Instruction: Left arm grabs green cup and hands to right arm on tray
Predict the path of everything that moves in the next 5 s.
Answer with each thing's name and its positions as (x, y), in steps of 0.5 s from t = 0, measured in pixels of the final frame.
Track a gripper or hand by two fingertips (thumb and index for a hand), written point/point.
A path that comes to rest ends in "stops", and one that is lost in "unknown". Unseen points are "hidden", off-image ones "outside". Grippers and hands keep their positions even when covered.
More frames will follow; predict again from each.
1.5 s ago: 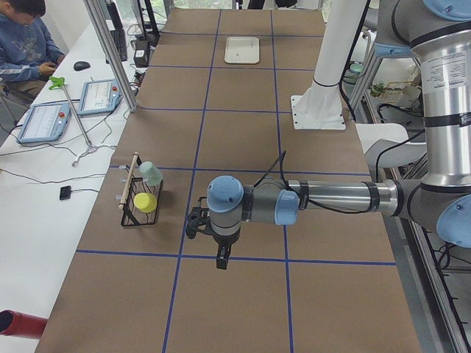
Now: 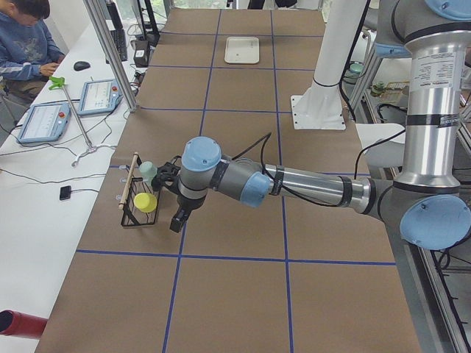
pale green cup: (151, 174) (151, 174) (151, 174) (151, 174) (151, 174) (151, 174) (151, 174) (151, 173) (148, 170) (151, 147) (158, 116)
human hand on the left: (57, 65)/(59, 67) (56, 65)/(59, 67) (56, 65)/(58, 67) (55, 63)/(57, 66) (49, 54)/(54, 59) (51, 56)/(55, 60) (54, 60)/(57, 63) (57, 63)/(60, 65) stops
robot's left gripper: (178, 229)/(192, 207) (153, 222)/(171, 202) (149, 198)/(165, 179) (153, 172)/(164, 154) (142, 170)/(152, 154) (141, 174)/(151, 158) (144, 176)/(154, 161) (144, 177)/(151, 166) (138, 171)/(146, 161) (141, 158)/(149, 145) (147, 136)/(154, 121)
robot's right gripper: (228, 10)/(223, 2) (218, 15)/(212, 8) (214, 26)/(209, 20) (213, 36)/(208, 31) (213, 39)/(208, 33) (213, 40)/(208, 34) (213, 39)/(208, 34) (213, 39)/(208, 33) (213, 39)/(208, 33) (212, 39)/(207, 33) (210, 41)/(206, 37)

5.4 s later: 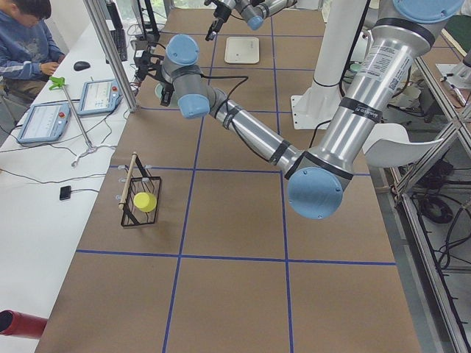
pale green cup: (163, 91) (185, 62) hidden hidden hidden hidden hidden hidden hidden hidden hidden
robot's left gripper: (162, 104)/(166, 88) (187, 72)/(189, 56) (205, 49)/(206, 31) (225, 27)/(226, 9) (227, 21)/(228, 2) (226, 20)/(227, 1) (226, 19)/(227, 1) (229, 19)/(230, 1) stops
robot's right gripper: (210, 42)/(206, 42) (219, 29)/(214, 40) (232, 8)/(226, 27) outside/(233, 15) outside/(233, 11) outside/(234, 11) outside/(235, 10) outside/(235, 8) outside/(234, 9) stops

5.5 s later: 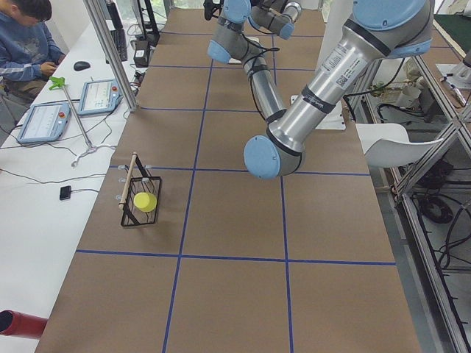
pale green cup: hidden hidden hidden hidden hidden hidden hidden (228, 21) (231, 21) (234, 28) (236, 37)
robot's left gripper: (230, 19)/outside (226, 23)/outside (226, 24)/outside (221, 32)/(223, 8) (211, 55)/(214, 33) (194, 95)/(199, 75) (182, 142)/(192, 124) (189, 191)/(200, 173) (205, 243)/(213, 220) (227, 272)/(236, 247) (230, 271)/(238, 245)
robot's right gripper: outside/(237, 2) (238, 0)/(237, 1) (231, 14)/(231, 15) (216, 34)/(216, 34) (209, 31)/(209, 31) (215, 29)/(215, 29) (224, 26)/(224, 25) (230, 26)/(230, 25) (234, 25)/(234, 25) (237, 28)/(237, 28) (238, 40)/(238, 40)

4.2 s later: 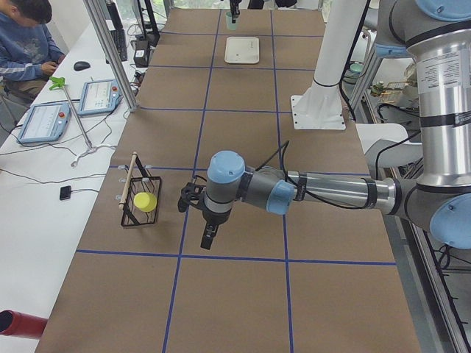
pale green cup: (232, 21) (234, 30) (237, 40) (239, 44) stops
robot's left gripper: (212, 258)/(222, 234) (230, 272)/(238, 246) (229, 271)/(237, 245) (228, 270)/(236, 244) (228, 271)/(236, 245) (231, 279)/(238, 252) (224, 273)/(230, 246) (222, 263)/(227, 236) (223, 261)/(228, 234) (225, 263)/(231, 236) (226, 263)/(231, 237)
robot's right gripper: (235, 26)/(235, 25) (237, 31)/(237, 31) (239, 43)/(239, 43) (241, 49)/(240, 47) (237, 45)/(235, 39) (230, 26)/(227, 19) (235, 10)/(230, 3) (247, 8)/(244, 1) stops

